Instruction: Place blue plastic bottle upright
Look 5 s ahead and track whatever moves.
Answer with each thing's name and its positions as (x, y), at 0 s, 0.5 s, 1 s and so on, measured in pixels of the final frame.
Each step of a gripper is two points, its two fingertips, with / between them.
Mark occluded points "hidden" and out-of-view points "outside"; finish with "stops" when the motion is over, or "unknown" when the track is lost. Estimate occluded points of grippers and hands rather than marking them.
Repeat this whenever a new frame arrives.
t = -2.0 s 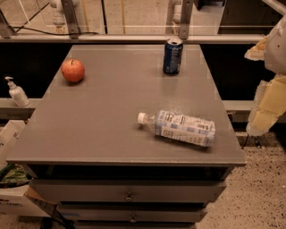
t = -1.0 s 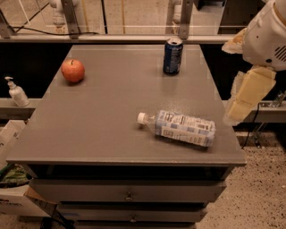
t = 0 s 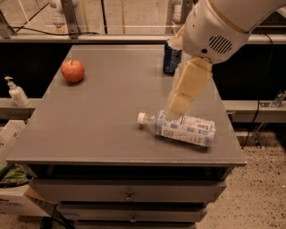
clear plastic bottle with blue and white label: (179, 128) (179, 128) (179, 128) (179, 128) (179, 128) (179, 128) (179, 128) (179, 128) (178, 127) (170, 122) (150, 111)
robot gripper with yellow fingers: (172, 117)/(168, 43) (151, 131)/(151, 57) (145, 137)/(146, 67) (146, 140)/(148, 75) (147, 142)/(149, 82) (152, 143)/(155, 90) (160, 146)/(164, 98) (161, 148)/(165, 104) (158, 143)/(163, 109) (149, 134)/(155, 107) (129, 120)/(136, 95)

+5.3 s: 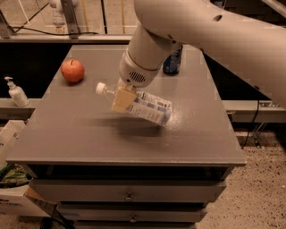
clear plastic bottle with blue and white label: (137, 103) (123, 96) (116, 90) (114, 89) (112, 89) (112, 91) (108, 90) (102, 87) (96, 85) (89, 88) (83, 93)
robot gripper with yellow fingers: (116, 110)/(123, 86) (100, 98)/(111, 75) (93, 89)/(107, 66) (91, 87)/(106, 65) (89, 85)/(105, 64) (90, 87)/(107, 66) (87, 86)/(104, 66) (82, 83)/(99, 63) (77, 80)/(94, 61) (69, 83)/(87, 64) (63, 89)/(81, 69)

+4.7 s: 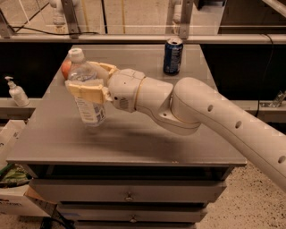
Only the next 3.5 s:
clear plastic bottle with blue and white label: (87, 89) (81, 95) (78, 100) (76, 102) stops
robot gripper with yellow fingers: (67, 85)/(85, 65) (61, 91)/(79, 71) (57, 96)/(75, 75) (55, 98)/(73, 77) (55, 100)/(73, 78) (55, 113)/(83, 72) (55, 126)/(93, 67) (64, 125)/(99, 65)

